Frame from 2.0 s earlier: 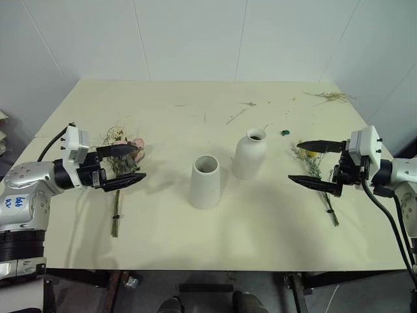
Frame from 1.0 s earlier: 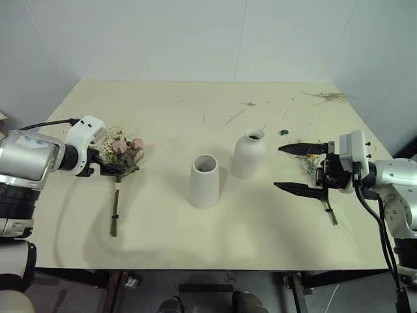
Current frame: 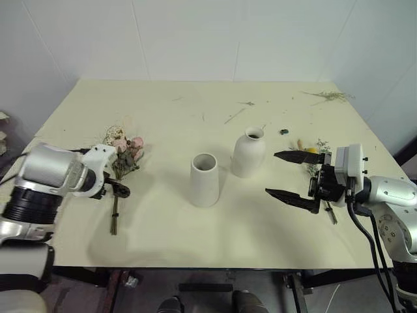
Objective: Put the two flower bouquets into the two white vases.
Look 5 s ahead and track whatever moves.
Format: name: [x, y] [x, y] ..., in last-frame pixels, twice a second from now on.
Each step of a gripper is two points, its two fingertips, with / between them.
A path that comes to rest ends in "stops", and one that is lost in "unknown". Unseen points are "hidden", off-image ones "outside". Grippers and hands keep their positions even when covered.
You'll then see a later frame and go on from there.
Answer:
pink rose bouquet: [123, 164] [123, 164] [132, 155] [139, 54] [165, 35] [192, 40] [214, 70] [236, 100] [249, 117] [244, 117] [244, 117]
left gripper: [121, 188]/[130, 193] [119, 191]/[124, 194] [129, 183]/[132, 185] [162, 103]/[164, 105] [190, 93]/[193, 96] [211, 106]/[214, 110] [198, 115]/[202, 129] [185, 125]/[189, 149] [175, 135]/[176, 167] [178, 144]/[176, 181] [177, 140]/[178, 177]
right gripper: [274, 154]/[265, 189] [276, 155]/[266, 190] [285, 155]/[276, 192] [293, 149]/[285, 190] [294, 149]/[284, 188] [293, 151]/[281, 186] [302, 150]/[287, 182] [310, 150]/[293, 178] [334, 157]/[315, 175] [322, 185]/[317, 187] [318, 196]/[313, 200]

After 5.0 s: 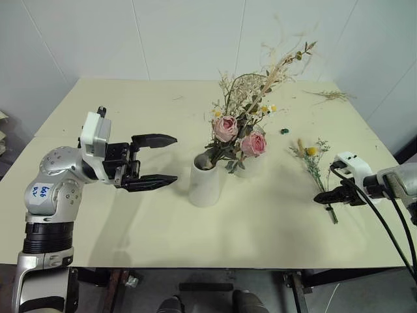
yellow flower bouquet: [317, 173] [301, 175] [302, 119] [302, 64] [290, 46] [278, 43] [272, 50] [275, 57] [276, 56] [278, 45] [278, 55]
left gripper: [177, 140]/[178, 177] [177, 138]/[179, 173] [180, 131]/[185, 161] [183, 125]/[192, 148] [183, 119]/[194, 141] [182, 119]/[193, 140] [181, 123]/[193, 143] stops
right gripper: [318, 196]/[313, 200] [315, 194]/[313, 196] [303, 149]/[301, 152] [291, 105]/[288, 107] [277, 89]/[272, 92] [262, 88]/[257, 91] [255, 98]/[250, 104] [263, 104]/[257, 114] [264, 104]/[257, 114] [264, 91]/[259, 97] [264, 100]/[257, 109]

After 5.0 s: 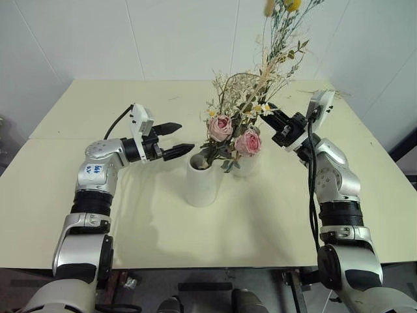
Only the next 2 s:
yellow flower bouquet: [278, 55] [274, 70] [253, 104] stops
left gripper: [182, 126]/[195, 145] [180, 124]/[194, 143] [179, 123]/[193, 143] [152, 138]/[159, 164] [141, 140]/[148, 169]
right gripper: [264, 100]/[257, 109] [263, 104]/[251, 119] [270, 105]/[254, 125] [316, 140]/[303, 169] [319, 153]/[309, 185]

